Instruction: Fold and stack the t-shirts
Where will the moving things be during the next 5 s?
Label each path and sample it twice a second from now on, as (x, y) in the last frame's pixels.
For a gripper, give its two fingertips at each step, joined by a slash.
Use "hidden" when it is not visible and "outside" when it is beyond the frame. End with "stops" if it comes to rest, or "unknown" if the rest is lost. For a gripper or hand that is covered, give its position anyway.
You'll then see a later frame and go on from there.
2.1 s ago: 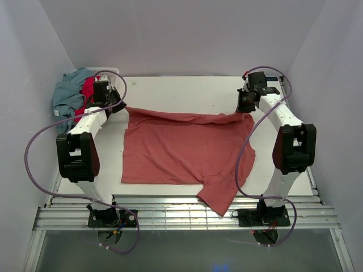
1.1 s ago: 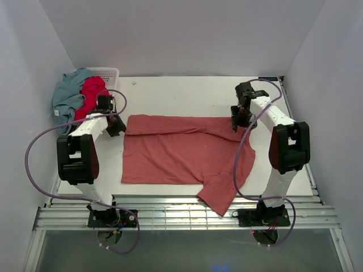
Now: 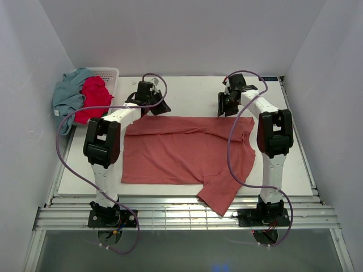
robot's left gripper: (170, 110)/(170, 110) (174, 112)/(174, 112) (176, 115)/(176, 115) (184, 121)/(185, 120) (184, 126)/(184, 126) (184, 128)/(184, 127) (184, 128)/(185, 127) (185, 127)/(185, 127) (174, 124)/(176, 124) (163, 125)/(165, 124) (154, 126)/(157, 125)
robot's right gripper: (218, 115)/(225, 115) (221, 123)/(222, 123) (219, 121)/(222, 121) (218, 122)/(223, 122) (221, 122)/(221, 122) (221, 129)/(221, 129) (221, 148)/(222, 148) (220, 140)/(223, 139) (227, 119)/(227, 119) (235, 124)/(235, 124) (234, 136)/(234, 136)

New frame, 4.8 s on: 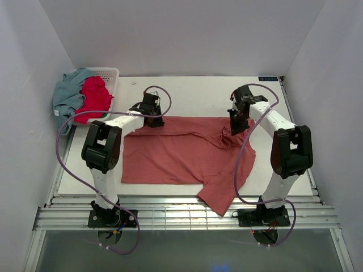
salmon red t-shirt: (192, 154) (192, 154) (193, 151) (195, 134) (195, 129) stops
robot's left gripper: (160, 125)/(163, 124) (144, 124)/(146, 123) (142, 119)/(144, 119) (144, 104)/(145, 104) (137, 99)/(147, 95) (175, 90)/(185, 87) (197, 106)/(207, 104) (200, 106)/(209, 103) (225, 117)/(231, 117) (222, 124)/(228, 125) (220, 122)/(227, 124)
robot's right gripper: (232, 134)/(232, 134) (237, 129)/(237, 129) (241, 124)/(241, 124) (242, 106)/(242, 106) (240, 92)/(245, 93) (216, 93)/(224, 92) (222, 106)/(230, 105) (227, 113)/(227, 113) (237, 112)/(237, 112) (239, 114)/(239, 114) (240, 114)/(240, 114)

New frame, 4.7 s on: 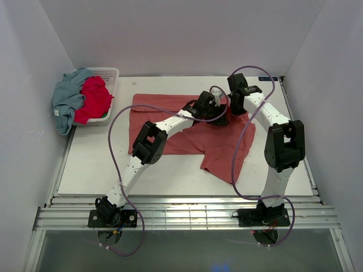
robot's left gripper: (221, 124)/(228, 125) (220, 121)/(226, 123) (220, 121)/(221, 121) (213, 125)/(213, 125) (211, 126)/(217, 127) (210, 127)/(210, 127) (216, 110)/(219, 111) (215, 113)/(217, 114) (208, 112)/(211, 112) (167, 103)/(167, 103) (145, 107)/(145, 107)
robot's right gripper: (239, 114)/(239, 114) (240, 114)/(240, 114) (240, 116)/(240, 116) (245, 124)/(245, 124) (245, 132)/(250, 131) (244, 121)/(245, 121) (233, 115)/(234, 115) (224, 122)/(225, 122) (221, 129)/(223, 129) (230, 116)/(230, 116) (242, 119)/(242, 119)

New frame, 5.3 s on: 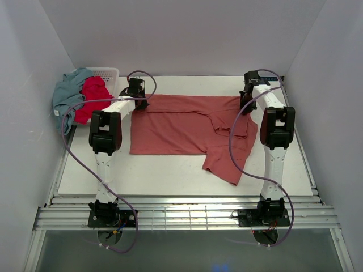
salmon red t-shirt: (196, 129) (197, 126) (197, 126) (197, 126) (197, 126) (197, 126) (197, 126) (196, 124) (196, 122) (194, 115) (193, 111)
robot's left gripper: (144, 107)/(144, 107) (137, 103)/(147, 101) (127, 108)/(139, 104) (128, 149)/(141, 145) (129, 158)/(143, 154) (131, 154)/(144, 149) (132, 154)/(142, 151) (137, 152)/(137, 152) (140, 130)/(140, 130) (138, 122)/(138, 122) (136, 110)/(136, 110)
robot's right gripper: (244, 114)/(244, 114) (242, 107)/(246, 107) (226, 113)/(234, 112) (231, 144)/(240, 144) (234, 161)/(243, 161) (236, 170)/(244, 170) (239, 177)/(243, 178) (240, 177)/(240, 177) (235, 142)/(235, 142) (239, 114)/(239, 114) (241, 96)/(241, 96)

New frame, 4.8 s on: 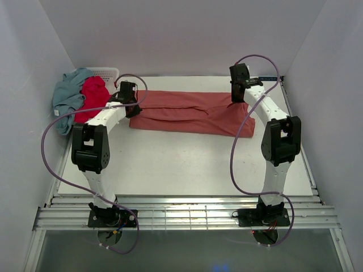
salmon red t-shirt: (193, 112) (192, 110) (190, 108) (190, 108) (190, 108) (190, 109) (190, 110) (190, 111) (189, 116) (188, 120) (188, 121)
robot's left gripper: (136, 114)/(136, 114) (133, 111)/(133, 111) (132, 107)/(132, 107) (126, 112)/(138, 106) (133, 96)/(147, 90) (172, 108)/(172, 108) (170, 116)/(170, 116) (167, 124)/(167, 124) (161, 137)/(161, 137) (163, 130)/(163, 130) (165, 129)/(165, 129)
robot's right gripper: (240, 101)/(240, 101) (242, 97)/(242, 97) (243, 91)/(243, 91) (240, 99)/(243, 99) (241, 99)/(253, 99) (232, 109)/(232, 109) (229, 121)/(229, 121) (231, 123)/(231, 123) (234, 130)/(234, 130) (221, 112)/(221, 112) (212, 126)/(212, 126)

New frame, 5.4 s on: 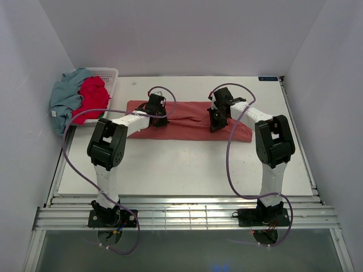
robot's left gripper: (166, 124)/(166, 124) (159, 120)/(159, 120) (160, 113)/(160, 113) (189, 121)/(189, 121) (190, 125)/(190, 125) (190, 127)/(190, 127) (190, 127)/(190, 127) (188, 129)/(188, 129) stops
robot's right gripper: (211, 131)/(211, 131) (212, 133)/(212, 133) (210, 121)/(213, 120) (212, 113)/(217, 112) (215, 113)/(220, 113) (211, 111)/(216, 111) (211, 112)/(215, 112) (212, 113)/(212, 113) (212, 102)/(212, 102) (206, 102)/(206, 102) (207, 103)/(212, 102)

